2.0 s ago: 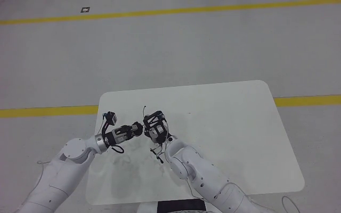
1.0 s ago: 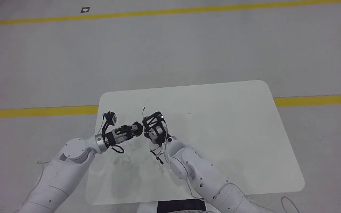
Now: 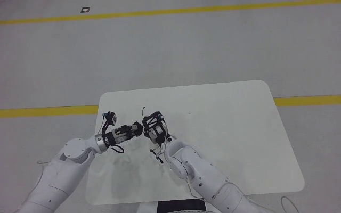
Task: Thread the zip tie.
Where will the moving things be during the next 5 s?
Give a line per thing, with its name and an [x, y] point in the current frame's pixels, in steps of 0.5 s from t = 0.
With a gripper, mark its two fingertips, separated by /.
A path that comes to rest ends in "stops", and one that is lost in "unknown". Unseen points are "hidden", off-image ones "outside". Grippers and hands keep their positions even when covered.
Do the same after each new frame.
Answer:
thin curved black zip tie: [143, 117] [143, 116] [143, 117] [143, 117] [144, 118] [145, 119] [145, 118] [145, 119] [144, 121] [144, 126] [144, 126]
right gripper: [143, 121]/[144, 120] [143, 120]/[144, 119] [143, 121]/[144, 120] [143, 121]/[144, 120] [144, 122]/[145, 121] [146, 122]/[147, 121] [146, 122]/[147, 121] [145, 122]/[146, 121] [143, 123]/[147, 120] [139, 122]/[149, 115] [142, 119]/[144, 116]

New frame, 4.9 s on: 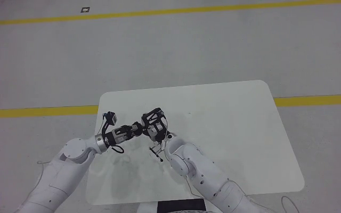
thin curved black zip tie: [144, 126] [144, 126] [144, 126] [145, 125] [134, 113] [123, 96] [117, 81] [114, 72] [113, 74] [116, 75] [118, 71]
black zip tie: [137, 129] [137, 129] [137, 129] [137, 129] [128, 120] [119, 106] [115, 93] [113, 84] [113, 86] [116, 87] [118, 83]
left gripper: [141, 126]/[141, 128] [141, 126]/[141, 128] [141, 126]/[141, 128] [141, 126]/[141, 128] [131, 116]/[132, 118] [123, 102]/[124, 103] [118, 88]/[120, 90] [116, 79]/[118, 81] [116, 81]/[118, 82] [119, 82]/[120, 83] [121, 78]/[123, 79]
right gripper: [142, 118]/[144, 116] [142, 120]/[143, 118] [141, 118]/[146, 114] [137, 121]/[155, 105] [136, 121]/[160, 96] [136, 116]/[155, 89] [134, 112]/[147, 84] [133, 106]/[143, 78] [137, 100]/[145, 73] [138, 99]/[145, 72] [145, 96]/[154, 71]

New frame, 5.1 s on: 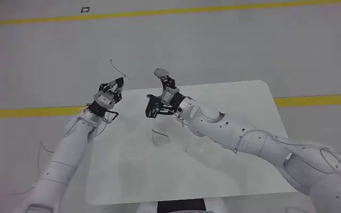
thin curved black zip tie: [118, 70] [116, 72] [116, 74] [116, 75] [117, 76] [117, 76] [117, 76] [116, 77] [119, 79] [123, 80] [128, 81]
right gripper: [147, 96]/[156, 70] [144, 95]/[154, 70] [139, 94]/[149, 69] [131, 93]/[142, 69] [126, 91]/[135, 71] [124, 88]/[129, 77] [124, 84]/[127, 78] [124, 83]/[125, 80] [127, 82]/[128, 81] [133, 82]/[133, 81] [138, 82]/[138, 80]

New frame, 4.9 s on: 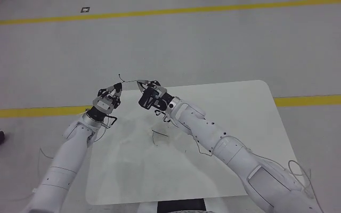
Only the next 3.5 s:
thin curved black zip tie: [127, 81] [129, 81] [131, 81] [133, 81] [133, 81] [133, 81] [137, 84] [145, 92]
black zip tie: [118, 87] [118, 87] [118, 87] [118, 87] [118, 87] [118, 87] [121, 90] [126, 96]
left gripper: [120, 83]/[121, 84] [120, 83]/[121, 84] [120, 83]/[121, 84] [120, 83]/[121, 84] [120, 83]/[121, 84] [120, 83]/[121, 84] [123, 85]/[125, 87] [129, 91]/[131, 93]
right gripper: [137, 81]/[137, 80] [141, 82]/[142, 81] [146, 83]/[147, 81] [153, 89]/[160, 78] [163, 96]/[182, 73] [177, 96]/[198, 76] [187, 97]/[210, 78] [187, 97]/[210, 78]

